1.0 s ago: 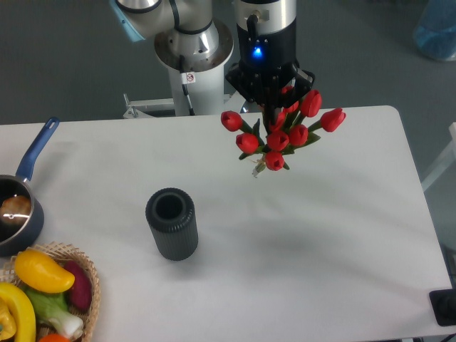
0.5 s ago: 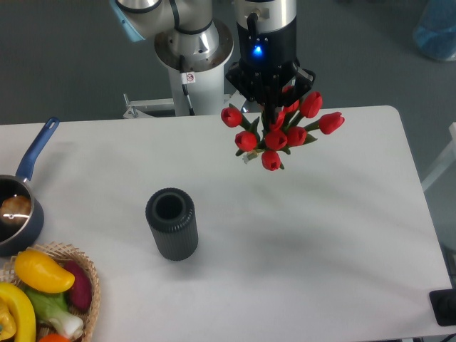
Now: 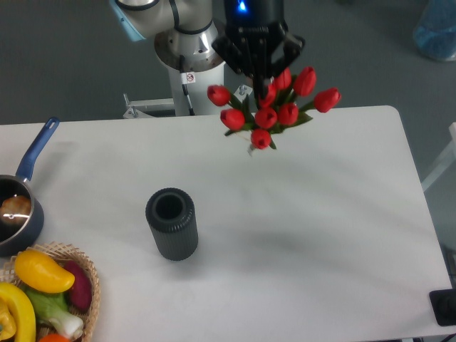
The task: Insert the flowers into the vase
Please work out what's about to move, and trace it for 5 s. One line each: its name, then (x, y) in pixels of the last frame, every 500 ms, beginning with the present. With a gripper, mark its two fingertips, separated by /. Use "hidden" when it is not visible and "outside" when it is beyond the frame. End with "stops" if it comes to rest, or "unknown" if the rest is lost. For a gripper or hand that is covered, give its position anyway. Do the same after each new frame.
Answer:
red tulip bouquet: (269, 109) (245, 82) (224, 89) (214, 105) (201, 122) (184, 134) (170, 141) (165, 147) (164, 154) (169, 161) (179, 168)
gripper: (257, 94)/(257, 94) (232, 67)/(232, 67) (208, 67)/(208, 67) (206, 85)/(206, 85) (191, 102)/(191, 102) (174, 116)/(174, 116) (158, 123)/(158, 123) (154, 131)/(154, 131) (155, 140)/(155, 140) (155, 146)/(155, 146) (155, 151)/(155, 151)

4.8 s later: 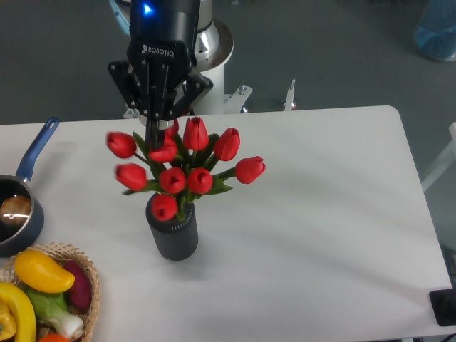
red tulip bouquet: (182, 167) (171, 172) (168, 182) (171, 192) (173, 199) (174, 200) (174, 200) (170, 198) stops
gripper: (155, 148)/(155, 148) (153, 153)/(153, 153) (157, 167)/(157, 167) (161, 179)/(161, 179) (163, 187)/(163, 187) (170, 191)/(157, 186) (188, 187)/(137, 168) (197, 178)/(143, 161) (306, 161)/(252, 155) (388, 155)/(337, 148) (398, 181)/(355, 166)

